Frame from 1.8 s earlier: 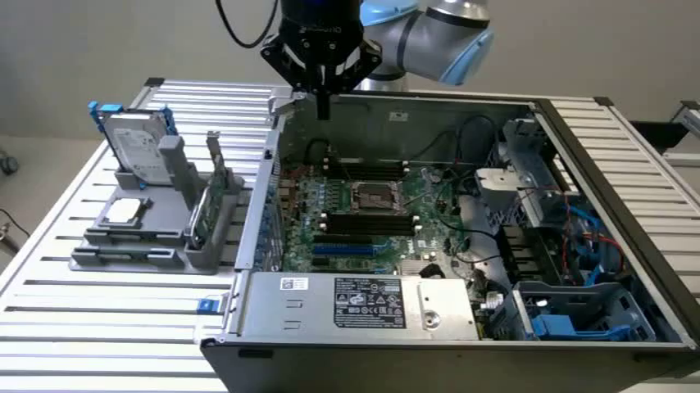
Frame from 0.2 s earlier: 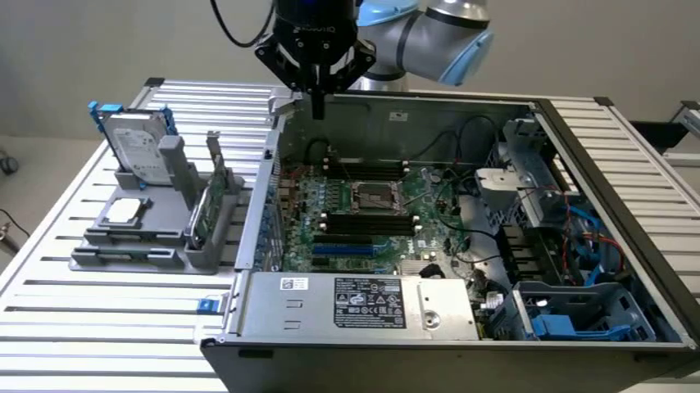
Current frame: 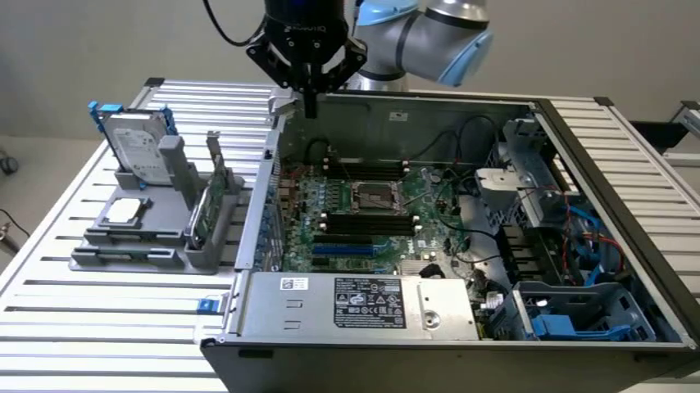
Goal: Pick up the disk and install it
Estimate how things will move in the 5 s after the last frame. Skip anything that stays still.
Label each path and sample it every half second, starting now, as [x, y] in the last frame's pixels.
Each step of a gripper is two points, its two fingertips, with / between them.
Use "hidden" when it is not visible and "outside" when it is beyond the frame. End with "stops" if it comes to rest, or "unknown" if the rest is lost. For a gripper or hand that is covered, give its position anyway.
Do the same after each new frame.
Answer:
gripper: [315, 120]/[314, 120] [297, 118]/[297, 118] [280, 117]/[280, 117] [264, 115]/[263, 115] [247, 113]/[247, 113] [231, 110]/[231, 110] [216, 108]/[215, 108] [200, 105]/[200, 105] [186, 103]/[185, 103] [171, 102]/[171, 102] [157, 100]/[156, 100]

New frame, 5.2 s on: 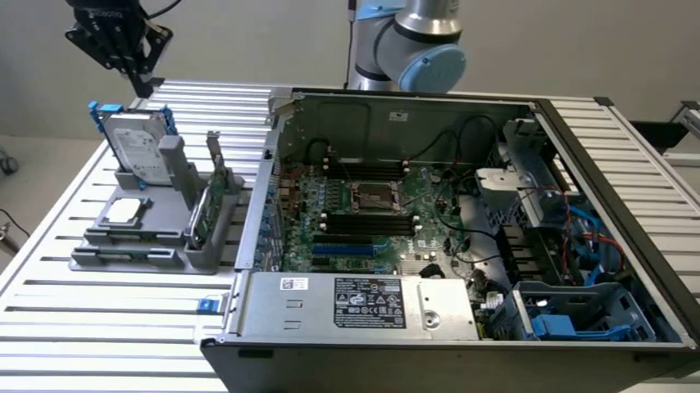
gripper: [151, 100]/[151, 100] [137, 98]/[137, 98] [122, 97]/[122, 97] [111, 97]/[111, 97] stops

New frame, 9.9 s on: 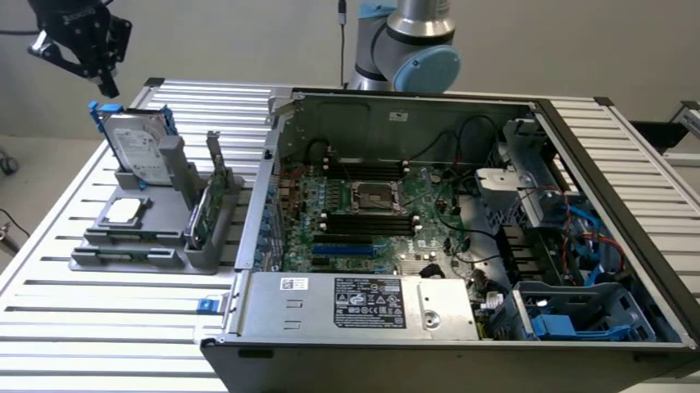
gripper: [114, 99]/[114, 100] [114, 99]/[114, 99] [114, 99]/[114, 99] [114, 99]/[114, 100] [114, 100]/[113, 100] [112, 99]/[112, 100] [112, 98]/[112, 99] [111, 98]/[111, 98] [115, 94]/[108, 103] [118, 93]/[105, 108] [119, 96]/[106, 113]

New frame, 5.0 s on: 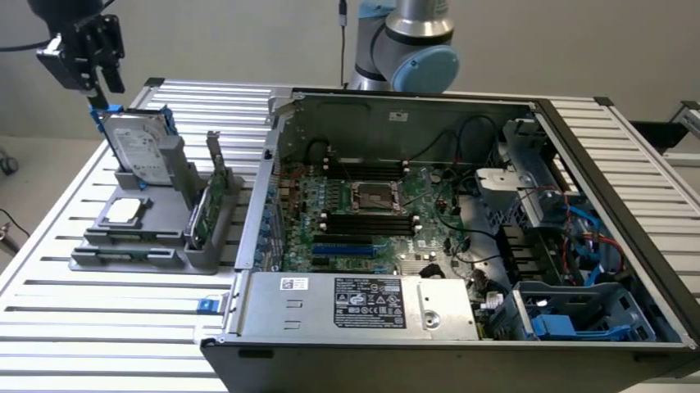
gripper: [119, 96]/[106, 113] [121, 101]/[108, 117] [123, 106]/[110, 122] [125, 111]/[113, 127] [126, 115]/[115, 132] [126, 120]/[115, 137] [128, 124]/[117, 141] stops

